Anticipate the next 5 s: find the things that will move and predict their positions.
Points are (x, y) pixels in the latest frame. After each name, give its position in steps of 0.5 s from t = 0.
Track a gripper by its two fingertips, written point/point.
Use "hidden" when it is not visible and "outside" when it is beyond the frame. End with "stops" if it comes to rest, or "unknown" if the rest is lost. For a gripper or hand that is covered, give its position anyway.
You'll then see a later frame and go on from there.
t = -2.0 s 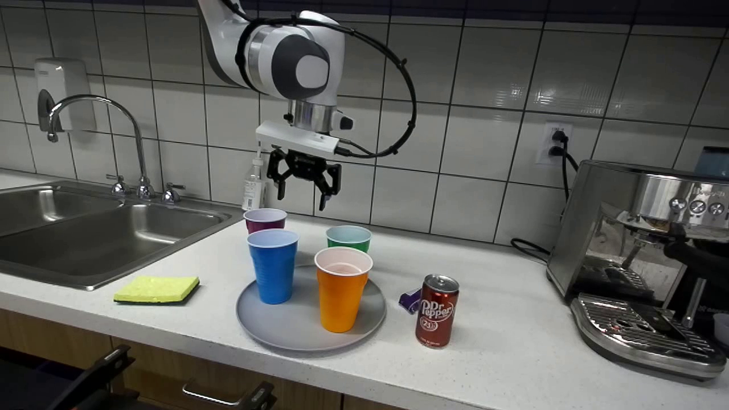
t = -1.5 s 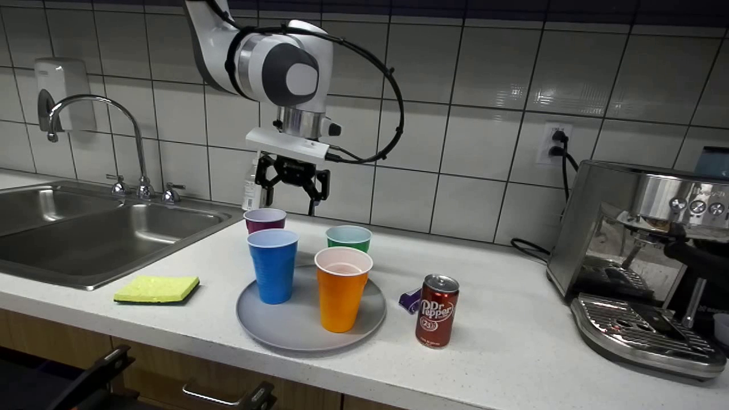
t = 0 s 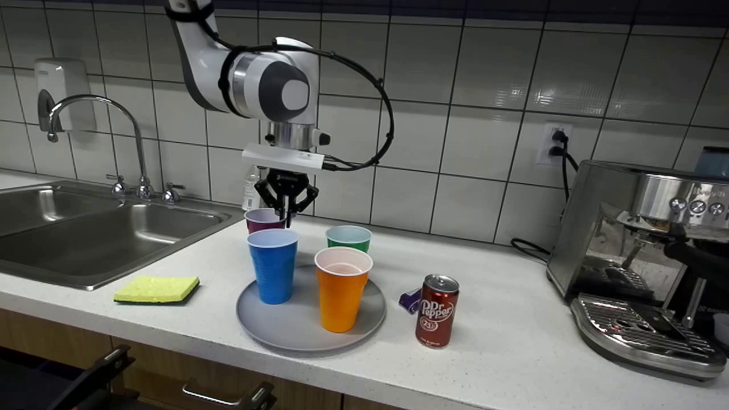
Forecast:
purple plastic cup: (267, 239) (264, 239) (263, 232) (270, 221) (279, 220) (287, 221) (289, 224) (290, 227) (290, 230) (297, 238) (302, 242)
gripper: (288, 227)/(282, 226) (282, 224)/(280, 224) (279, 217)/(277, 216) (287, 204)/(285, 203) (300, 203)/(298, 203) (307, 207)/(305, 206) (309, 210)/(307, 210) (314, 210)/(312, 210) (311, 216)/(309, 215) (317, 221)/(315, 221) (324, 223)/(322, 222)

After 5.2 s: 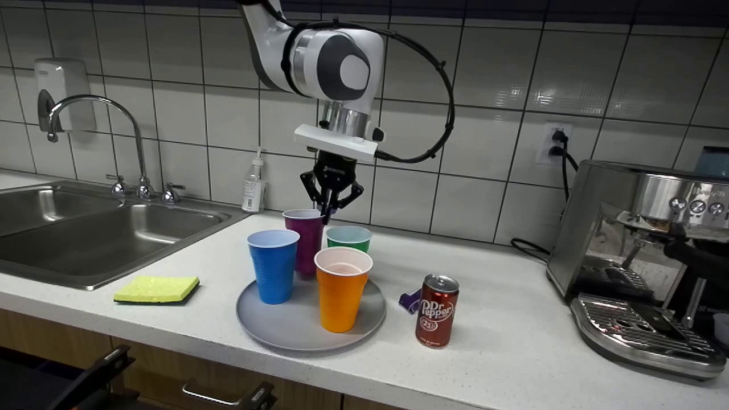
gripper: (325, 225)/(323, 224) (326, 227)/(324, 227) (329, 228)/(326, 228) (328, 229)/(326, 228) (328, 230)/(326, 230) (327, 233)/(324, 233) (337, 236)/(316, 233) (347, 232)/(306, 226) (344, 228)/(304, 223) (341, 220)/(301, 215) (342, 201)/(302, 197)

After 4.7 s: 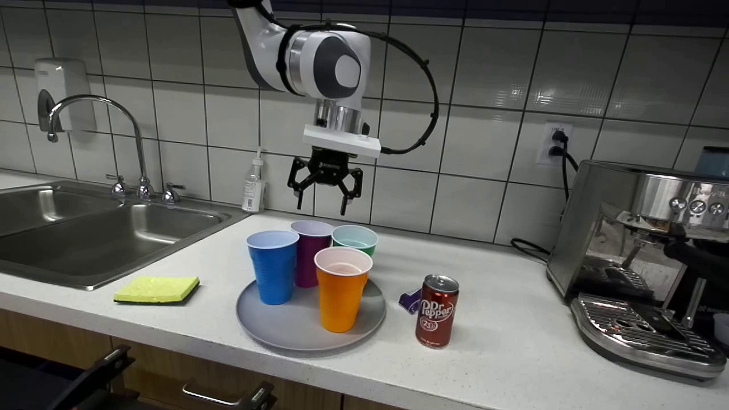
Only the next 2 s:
gripper: (340, 215)/(301, 210) (340, 191)/(299, 185) (337, 182)/(293, 177) (332, 179)/(283, 173) (319, 169)/(267, 160)

